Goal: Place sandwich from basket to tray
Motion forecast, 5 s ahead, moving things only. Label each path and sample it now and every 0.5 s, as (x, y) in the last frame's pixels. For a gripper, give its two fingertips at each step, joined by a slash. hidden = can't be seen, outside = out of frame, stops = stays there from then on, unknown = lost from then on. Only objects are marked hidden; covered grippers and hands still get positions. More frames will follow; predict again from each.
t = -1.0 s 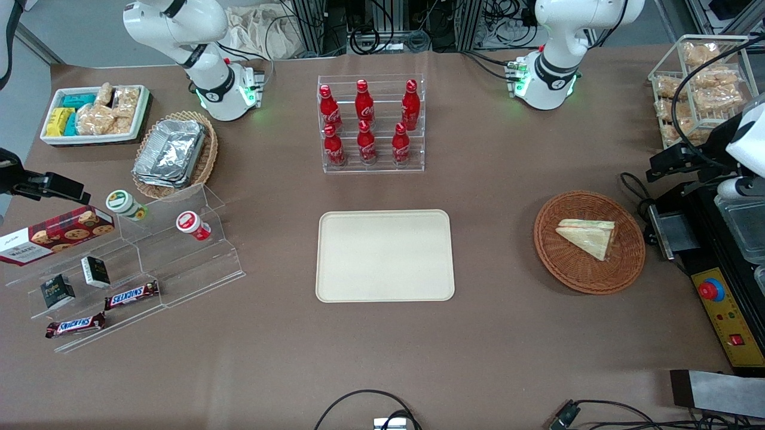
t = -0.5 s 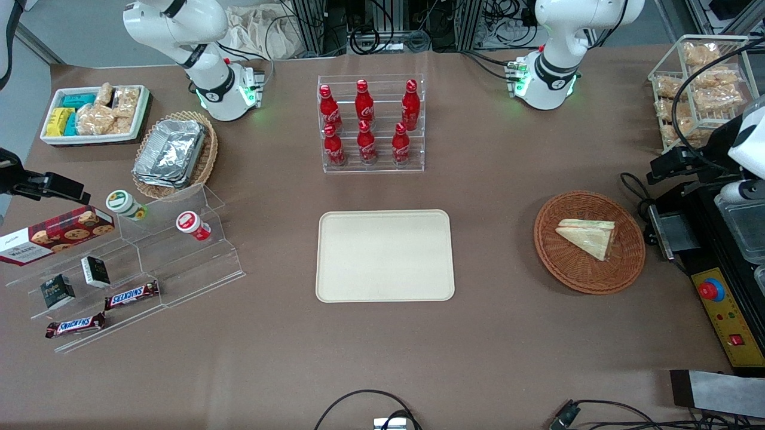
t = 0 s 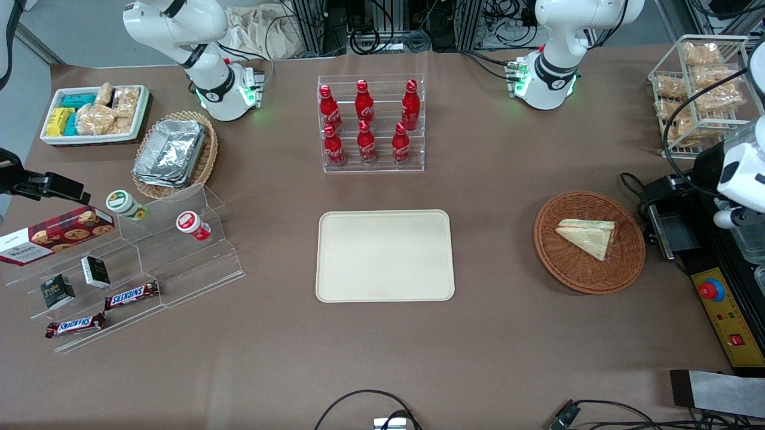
wrapped triangular sandwich: (588, 237) (588, 237) (588, 237) (588, 237) (588, 237) (588, 237) (587, 237) (594, 233) (581, 226) (518, 216) (470, 222)
gripper: (643, 199)/(684, 189) (635, 220)/(666, 202) (622, 232)/(642, 208) (611, 240)/(628, 215) (603, 244)/(618, 220) (597, 246)/(611, 223) (597, 241)/(604, 231) (606, 235)/(610, 232) (601, 228)/(606, 224) (523, 217)/(530, 216) (465, 208)/(471, 208)

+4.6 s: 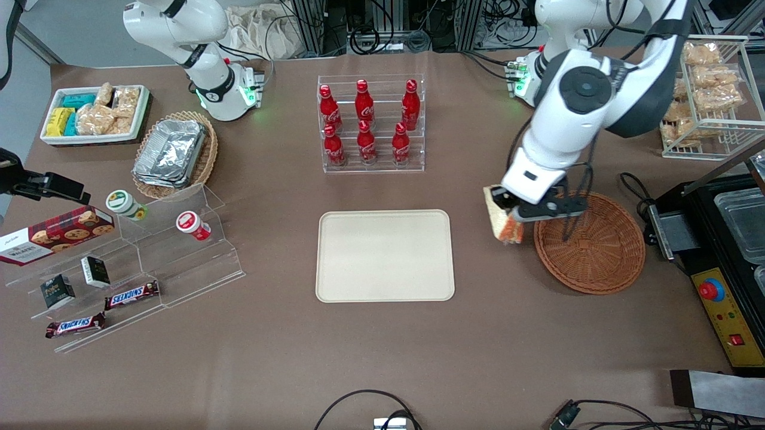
wrapped triangular sandwich: (503, 214) (462, 224) (432, 231) (419, 235) stops
gripper: (509, 213)/(516, 212) (457, 211)/(463, 211) (430, 230)/(436, 230) (419, 236)/(425, 236) (420, 238)/(426, 238) (417, 238)/(429, 238) (409, 242)/(438, 241) (431, 263)/(467, 256) (507, 283)/(546, 264) (573, 273)/(617, 256) (636, 244)/(686, 233)

